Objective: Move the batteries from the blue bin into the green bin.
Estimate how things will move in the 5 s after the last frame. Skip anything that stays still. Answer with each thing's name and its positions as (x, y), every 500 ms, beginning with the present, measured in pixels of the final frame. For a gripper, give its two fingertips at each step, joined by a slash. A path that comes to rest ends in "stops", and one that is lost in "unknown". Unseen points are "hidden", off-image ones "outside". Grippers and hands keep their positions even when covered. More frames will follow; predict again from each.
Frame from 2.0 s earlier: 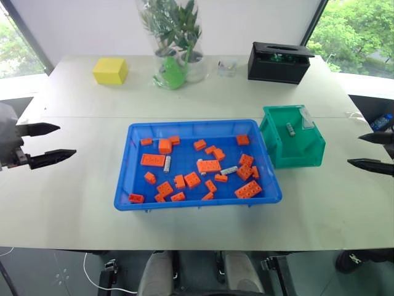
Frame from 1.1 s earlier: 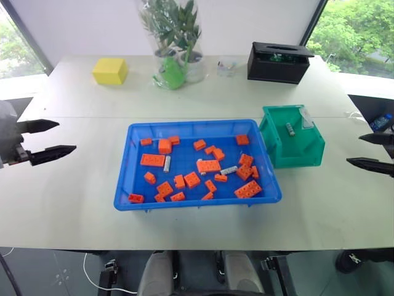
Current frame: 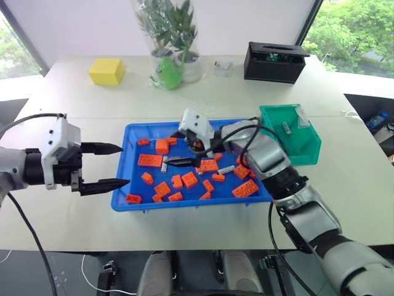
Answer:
grey battery: (167, 163) (163, 164) (161, 165) (163, 163) (175, 149) (265, 124) hidden hidden hidden hidden hidden
long orange toy brick: (209, 166) (209, 166) (209, 166) (209, 166) (209, 166) (209, 166) (209, 166) (209, 166) (208, 163) (206, 158) (204, 153)
left gripper: (123, 149)/(130, 181) (123, 147)/(131, 178) (124, 147)/(132, 178) (125, 144)/(134, 175) (130, 143)/(138, 174) (147, 143)/(154, 172) (155, 143)/(160, 173) (156, 144)/(161, 175) (156, 144)/(162, 175) (156, 142)/(163, 172) (157, 140)/(164, 169)
right gripper: (170, 136)/(163, 162) (167, 152)/(164, 180) (161, 154)/(159, 179) (163, 151)/(161, 173) (175, 140)/(172, 157) (270, 118)/(257, 133) (265, 127)/(257, 146) (216, 145)/(219, 171) (201, 148)/(204, 171) (193, 146)/(194, 163) (185, 145)/(184, 155)

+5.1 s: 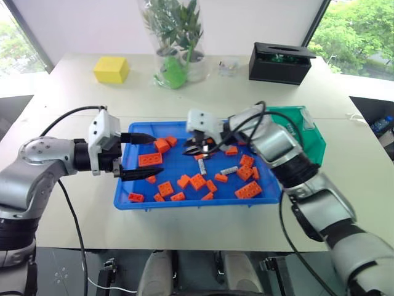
grey battery: (201, 166) (201, 166) (201, 166) (215, 159) (285, 124) (285, 141) hidden hidden hidden hidden (285, 136)
grey battery: (228, 170) (228, 170) (228, 170) (228, 170) (228, 170) (228, 170) (226, 168) (223, 166) (222, 166) stops
left gripper: (157, 139)/(164, 169) (155, 140)/(162, 169) (153, 139)/(161, 169) (155, 139)/(162, 169) (164, 139)/(172, 168) (169, 143)/(175, 171) (169, 146)/(175, 175) (168, 147)/(175, 176) (170, 139)/(177, 168) (169, 138)/(176, 166) (169, 136)/(176, 165)
right gripper: (183, 144)/(182, 154) (197, 150)/(196, 163) (198, 155)/(198, 171) (214, 151)/(212, 169) (289, 117)/(275, 132) (279, 106)/(265, 130) (242, 139)/(237, 155) (225, 161)/(223, 169) (222, 149)/(223, 170) (231, 135)/(231, 152) (243, 121)/(241, 128)

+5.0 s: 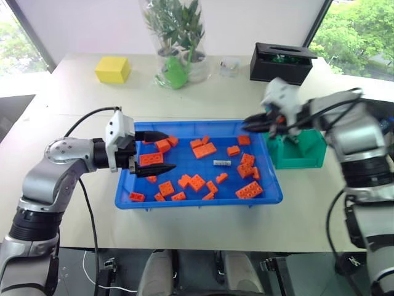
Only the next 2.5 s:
grey battery: (222, 163) (221, 170) (221, 169) (220, 167) (240, 143) (292, 150)
right gripper: (243, 121)/(241, 128) (230, 139)/(227, 146) (221, 154)/(221, 161) (220, 163)/(220, 170) (240, 135)/(236, 144) (301, 115)/(284, 134)

